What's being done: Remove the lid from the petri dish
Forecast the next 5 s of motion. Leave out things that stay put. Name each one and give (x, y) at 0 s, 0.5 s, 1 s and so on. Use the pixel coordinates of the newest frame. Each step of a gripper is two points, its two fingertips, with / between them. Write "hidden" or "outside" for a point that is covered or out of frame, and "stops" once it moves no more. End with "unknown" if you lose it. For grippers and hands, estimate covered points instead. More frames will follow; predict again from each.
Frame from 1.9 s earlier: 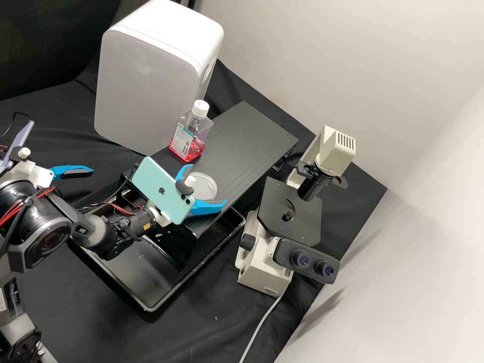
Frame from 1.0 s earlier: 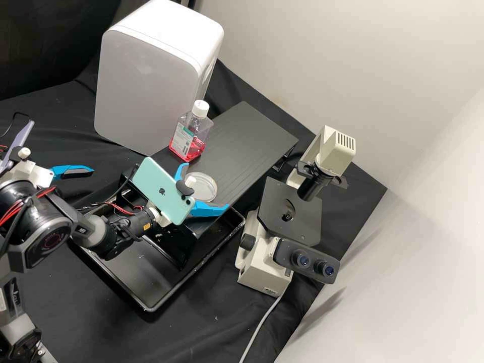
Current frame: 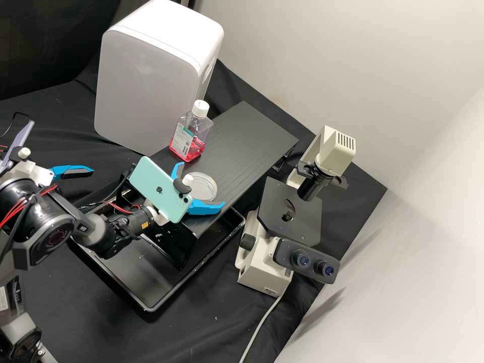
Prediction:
robot's right gripper: (222, 207)/(184, 166) (219, 200)/(191, 171) (219, 200)/(191, 171) (219, 200)/(191, 171) (220, 201)/(192, 172) (220, 202)/(193, 172) (223, 200)/(196, 169) (225, 199)/(198, 167) (215, 185)/(185, 154) (202, 173)/(169, 147) (198, 179)/(166, 155)

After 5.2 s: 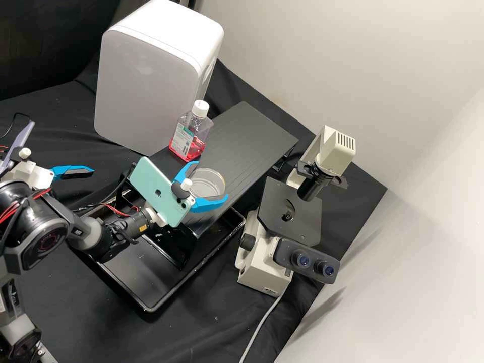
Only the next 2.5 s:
clear petri dish lid: (206, 185) (195, 172) (187, 168) (181, 166) (180, 168) (179, 170)
robot's right gripper: (225, 199)/(198, 167) (208, 177)/(176, 149) (200, 175)/(167, 149) (198, 179)/(166, 154) (203, 184)/(158, 151) (209, 191)/(166, 155)

